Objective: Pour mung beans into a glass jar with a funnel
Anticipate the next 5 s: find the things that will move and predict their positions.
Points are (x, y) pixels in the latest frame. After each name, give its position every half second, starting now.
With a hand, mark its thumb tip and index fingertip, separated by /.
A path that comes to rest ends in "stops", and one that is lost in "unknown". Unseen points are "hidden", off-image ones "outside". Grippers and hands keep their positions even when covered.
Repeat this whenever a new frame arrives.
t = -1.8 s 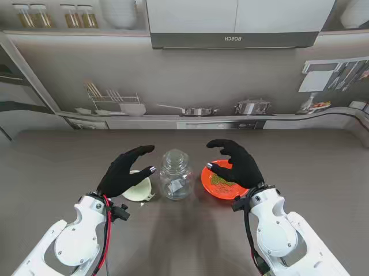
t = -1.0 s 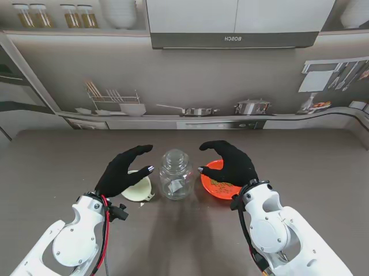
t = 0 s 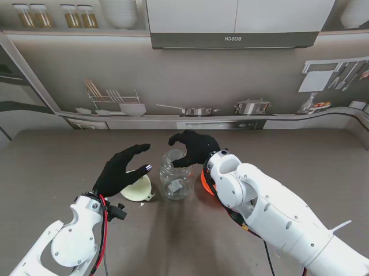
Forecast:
clear glass lid: (175, 159) (175, 159) (175, 159) (175, 159) (175, 159) (175, 159) (175, 159) (176, 159) (176, 158) (177, 156) (187, 151)
right hand: (172, 164)/(170, 144) (172, 167)/(168, 146) (171, 170)/(167, 149) (168, 169)/(167, 149) (170, 169)/(168, 149) (169, 170)/(169, 150) (169, 169)/(171, 149) (169, 168)/(172, 148) (169, 166)/(174, 147) (169, 162)/(175, 144) (177, 155)/(186, 138)

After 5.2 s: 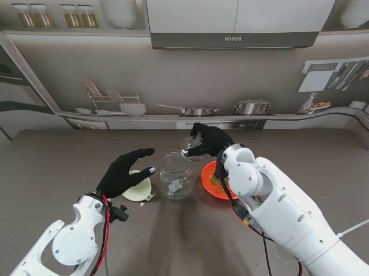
clear glass lid: (193, 149) (232, 154) (254, 162) (267, 167) (276, 177) (284, 187) (281, 191) (280, 191) (280, 191) (280, 191) (276, 190)
right hand: (183, 152)/(193, 135) (221, 158)/(232, 141) (244, 165)/(255, 148) (257, 170)/(268, 154) (265, 180)/(276, 164) (272, 189)/(283, 174) (273, 194)/(283, 179) (273, 195)/(280, 179) (274, 195)/(277, 179) (276, 197)/(275, 180) (276, 199)/(272, 179)

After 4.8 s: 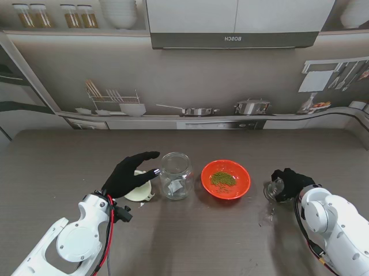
left hand: (160, 171)/(160, 153) (159, 171)/(159, 154) (159, 171)/(159, 154) (160, 172)/(159, 154) (160, 172)/(159, 154) (158, 171)/(158, 154) (157, 171)/(157, 153) (150, 170)/(148, 151) (135, 176)/(134, 151) (135, 180)/(135, 156) (135, 182)/(137, 162)
right hand: (276, 198)/(273, 180) (276, 200)/(270, 178) (276, 200)/(271, 177) (273, 192)/(272, 168) (260, 172)/(263, 153) (229, 159)/(232, 143) (208, 159)/(211, 141) (203, 162)/(205, 142) stops

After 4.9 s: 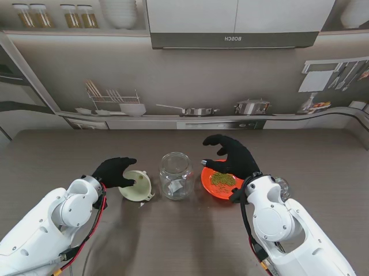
pale green funnel: (136, 186) (136, 187) (136, 189) (135, 190) (133, 182) (138, 166) (154, 155) (165, 156) (168, 157) (174, 157) (177, 156)
left hand: (135, 182)/(137, 160) (135, 183)/(136, 167) (135, 182)/(136, 172) (135, 180)/(133, 171) (133, 176)/(129, 164) (139, 163)/(131, 148) (155, 154)/(146, 137) (164, 155)/(158, 137) (167, 157)/(161, 140) (170, 156)/(164, 140) (172, 154)/(166, 140)

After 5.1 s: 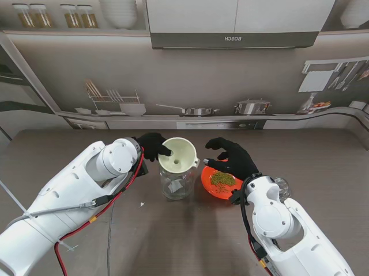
left hand: (172, 153)/(166, 140) (171, 152)/(165, 140) (168, 147)/(164, 136) (166, 144)/(164, 129) (164, 148)/(162, 129) (161, 159)/(160, 138) (157, 164)/(158, 144) (156, 166)/(157, 146) (156, 167)/(157, 147) stops
right hand: (204, 161)/(206, 147) (204, 161)/(206, 147) (204, 162)/(205, 148) (203, 162)/(205, 148) (203, 162)/(205, 148) (203, 163)/(205, 149) (206, 163)/(210, 150) (213, 165)/(216, 151) (219, 169)/(221, 154) (221, 171)/(222, 157) (222, 172)/(223, 158)

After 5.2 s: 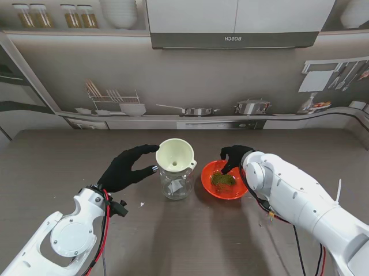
orange bowl of mung beans: (225, 179) (225, 180) (225, 182) (223, 183) (221, 187) (219, 186) (218, 184) (217, 183) (217, 181) (217, 179) (217, 177)
right hand: (222, 172)/(223, 159) (224, 175)/(223, 160) (225, 177)/(224, 162) (227, 177)/(224, 162) (225, 178)/(223, 165) (225, 175)/(224, 163) (226, 172)/(226, 161) (226, 170)/(227, 160) (225, 168)/(227, 158) (225, 166)/(227, 156) (225, 164)/(228, 155)

